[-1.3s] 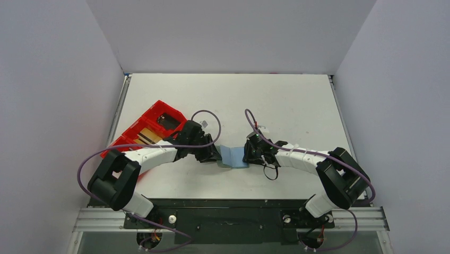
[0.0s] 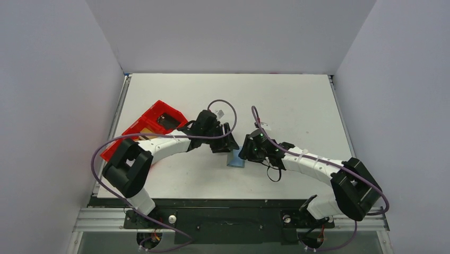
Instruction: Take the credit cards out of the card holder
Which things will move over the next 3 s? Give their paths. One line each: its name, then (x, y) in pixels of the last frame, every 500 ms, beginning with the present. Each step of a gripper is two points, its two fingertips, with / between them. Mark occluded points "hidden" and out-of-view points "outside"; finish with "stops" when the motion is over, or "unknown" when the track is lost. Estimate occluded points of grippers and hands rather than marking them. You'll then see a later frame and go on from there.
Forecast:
robot's left gripper: (231, 150)/(238, 148) (236, 152)/(244, 150) (237, 157)/(246, 154) (240, 160)/(249, 155) (235, 149)/(245, 146) (213, 132)/(225, 130) (191, 125)/(204, 122)
robot's right gripper: (240, 155)/(246, 156) (248, 153)/(254, 155) (254, 153)/(259, 155) (254, 153)/(260, 156) (255, 152)/(260, 155) (253, 140)/(263, 145) (258, 127)/(269, 133)

